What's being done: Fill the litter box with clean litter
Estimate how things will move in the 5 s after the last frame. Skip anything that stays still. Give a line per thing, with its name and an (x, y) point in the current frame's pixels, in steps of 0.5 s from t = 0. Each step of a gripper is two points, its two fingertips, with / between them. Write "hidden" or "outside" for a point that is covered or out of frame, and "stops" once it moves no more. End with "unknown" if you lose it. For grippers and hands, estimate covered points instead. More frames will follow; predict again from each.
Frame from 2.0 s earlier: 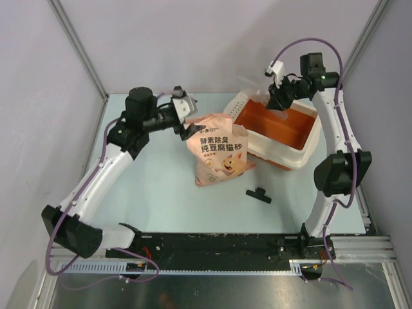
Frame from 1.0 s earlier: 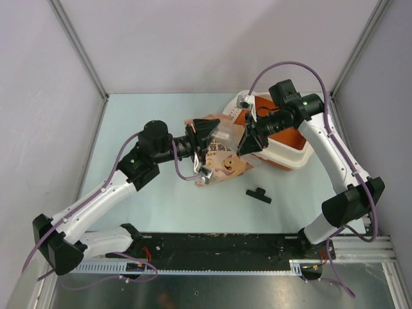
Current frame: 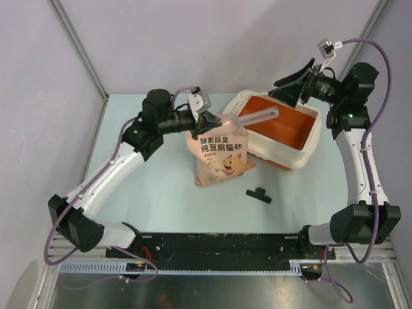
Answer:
clear plastic scoop: (245, 119) (247, 115) (248, 110) (249, 108) (252, 107) (266, 101) (252, 114) (250, 118) (243, 136) (234, 145) (231, 145)
peach cat litter bag: (220, 150) (220, 150) (220, 150) (220, 150) (220, 150) (220, 150) (220, 150) (220, 152) (217, 160) (215, 163) (214, 165)
robot's left gripper: (222, 122)/(222, 122) (228, 122)/(228, 122) (231, 119)/(231, 119) (233, 117)/(233, 117) (230, 111)/(234, 118) (208, 104)/(217, 120) (208, 118)/(212, 127) (212, 130)/(212, 130) (206, 143)/(206, 143) (206, 148)/(206, 148) (208, 151)/(208, 151)
robot's right gripper: (269, 92)/(275, 83) (260, 104)/(265, 94) (253, 108)/(257, 103) (252, 105)/(255, 101) (257, 100)/(259, 98) (273, 92)/(276, 90) (254, 106)/(257, 104) (248, 112)/(251, 110) (244, 130)/(249, 129) (230, 143)/(235, 142) (224, 145)/(227, 146)

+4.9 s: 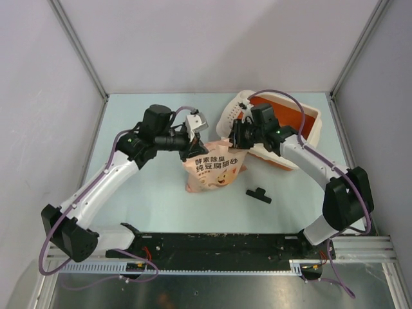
clear plastic scoop: (230, 147) (241, 134) (247, 137) (251, 135) (255, 132) (265, 124) (288, 108) (292, 106) (302, 101) (279, 102) (246, 127)
robot's left gripper: (209, 151)/(209, 151) (203, 149)/(203, 149) (204, 146)/(204, 146) (203, 145)/(203, 145) (202, 144)/(202, 144) (202, 144)/(202, 144) (202, 144)/(202, 144) (203, 147)/(203, 147) stops
robot's right gripper: (224, 146)/(227, 146) (240, 127)/(242, 129) (254, 128)/(255, 131) (262, 124)/(262, 126) (266, 123)/(266, 126) (278, 114)/(277, 117) (303, 101)/(303, 104) (302, 95)/(304, 98) (311, 92)/(314, 93) (283, 92)/(287, 90) (250, 115)/(253, 113)

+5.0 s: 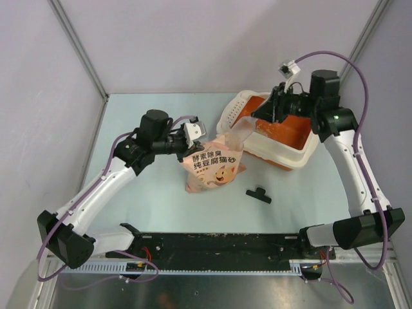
clear plastic scoop: (247, 127) (237, 140) (229, 149) (228, 145) (237, 135) (245, 133) (249, 135) (251, 133) (252, 131) (256, 129) (270, 119)
robot's left gripper: (205, 148)/(205, 148) (204, 148)/(204, 148) (203, 149)/(203, 149) (201, 147)/(201, 147) (198, 144)/(198, 144) (199, 141)/(199, 141) stops
robot's right gripper: (252, 114)/(254, 112) (232, 127)/(236, 125) (227, 144)/(231, 143) (224, 142)/(227, 142) (237, 127)/(238, 129) (251, 123)/(253, 126) (259, 124)/(259, 128) (264, 122)/(265, 125) (265, 119)/(266, 122) (270, 117)/(270, 121) (283, 110)/(282, 114)

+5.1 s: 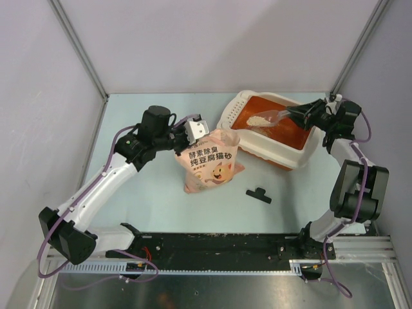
clear plastic scoop: (274, 117) (293, 101) (290, 99) (308, 110) (288, 117) (261, 124) (238, 132) (235, 137) (228, 150) (227, 148) (239, 136)
robot's left gripper: (198, 139)/(198, 139) (198, 139)/(198, 139) (199, 144)/(199, 144) (201, 149)/(201, 149) (202, 153)/(202, 153) (202, 152)/(202, 152) (202, 152)/(202, 152) (202, 151)/(202, 151) (205, 153)/(205, 153) (207, 155)/(207, 155) (204, 150)/(204, 150)
robot's right gripper: (287, 108)/(286, 112) (306, 93)/(307, 97) (302, 90)/(304, 93) (324, 102)/(326, 105) (312, 98)/(317, 97) (256, 111)/(259, 108) (237, 121)/(239, 119) (231, 129)/(235, 126) (225, 145)/(229, 143) (227, 144)/(231, 145) (242, 129)/(244, 132)

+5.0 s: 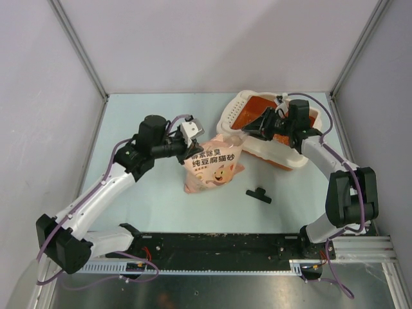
clear plastic scoop: (240, 135) (246, 134) (250, 132) (254, 130) (256, 127) (264, 123) (277, 117) (311, 109) (322, 104) (303, 108) (265, 113)
robot's left gripper: (204, 149)/(204, 149) (204, 145)/(204, 145) (206, 144)/(206, 144) (206, 144)/(206, 144) (206, 143)/(206, 143) (207, 141)/(207, 141) (208, 140)/(208, 140) (208, 140)/(208, 140) (208, 143)/(208, 143) (208, 146)/(208, 146) (208, 147)/(208, 147)
robot's right gripper: (243, 129)/(245, 131) (254, 123)/(255, 126) (258, 121)/(259, 124) (265, 118)/(265, 121) (266, 115)/(267, 118) (271, 111)/(271, 114) (291, 107)/(290, 110) (325, 100)/(326, 103) (335, 94)/(338, 96) (306, 95)/(311, 94) (265, 103)/(269, 101)

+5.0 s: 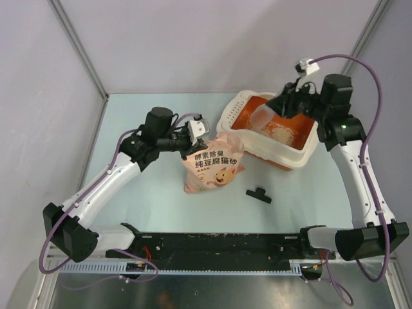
clear plastic scoop: (266, 113) (247, 127) (237, 139) (233, 145) (230, 147) (235, 135) (245, 132) (256, 129) (261, 128) (295, 112) (305, 100)
robot's right gripper: (268, 102)/(272, 100) (243, 117)/(246, 115) (234, 131)/(238, 130) (225, 143)/(230, 142) (223, 145)/(226, 144) (237, 122)/(239, 125) (252, 124)/(253, 127) (267, 120)/(268, 123) (272, 118)/(272, 122) (311, 104)/(311, 107) (318, 89)/(322, 91)

